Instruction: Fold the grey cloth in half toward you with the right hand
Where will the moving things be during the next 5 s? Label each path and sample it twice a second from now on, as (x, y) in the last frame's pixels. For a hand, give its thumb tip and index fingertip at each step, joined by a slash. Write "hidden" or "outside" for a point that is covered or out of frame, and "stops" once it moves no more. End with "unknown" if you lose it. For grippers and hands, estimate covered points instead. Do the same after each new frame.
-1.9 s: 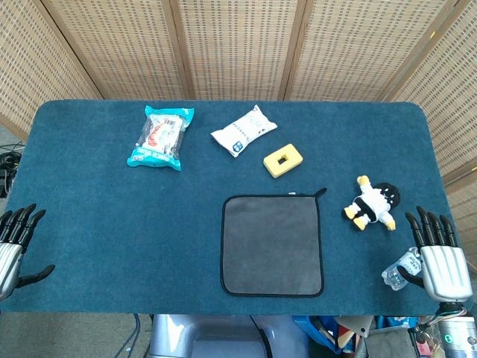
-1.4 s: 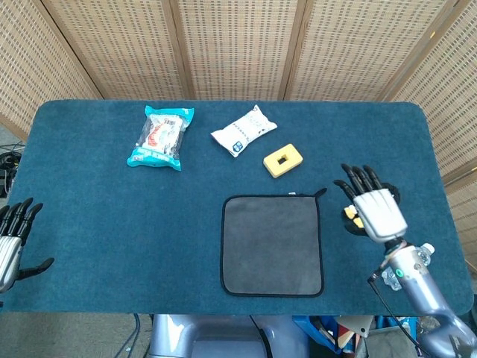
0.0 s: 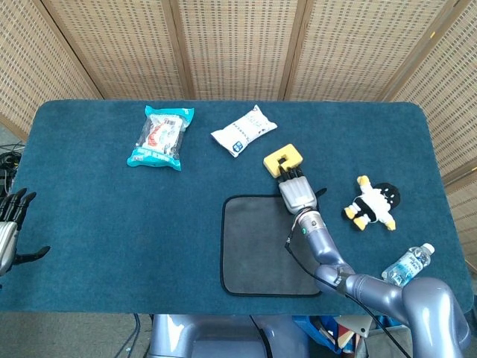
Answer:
grey and green cloth: (272, 245) (272, 246) (272, 246) (272, 248) (271, 255) (272, 261) (274, 265) (274, 267) stops
left robot hand: (50, 247)/(36, 192) (50, 248)/(37, 193) (51, 248)/(37, 193) (52, 250)/(40, 195) (53, 253)/(42, 198) (53, 256)/(41, 200) stops
right robot hand: (285, 192)/(279, 166) (285, 190)/(279, 173) (287, 189)/(281, 172) (285, 199)/(279, 178) (286, 219)/(282, 199) (287, 240)/(284, 225) (288, 257)/(286, 247) (288, 266)/(286, 260) (288, 274)/(287, 270) (288, 276)/(276, 262) (271, 282)/(257, 269)

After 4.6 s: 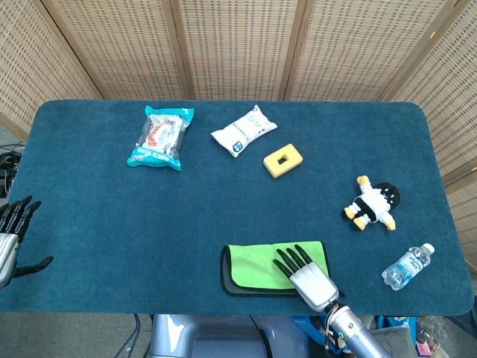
right robot hand: (288, 276)/(274, 260) (267, 283)/(253, 271) (255, 284)/(245, 276) (250, 282)/(243, 274) (250, 283)/(243, 276) (251, 283)/(245, 277) (250, 286)/(243, 280) (248, 290)/(242, 285) (250, 290)/(231, 274) (290, 262)/(268, 230) (339, 247)/(328, 202)

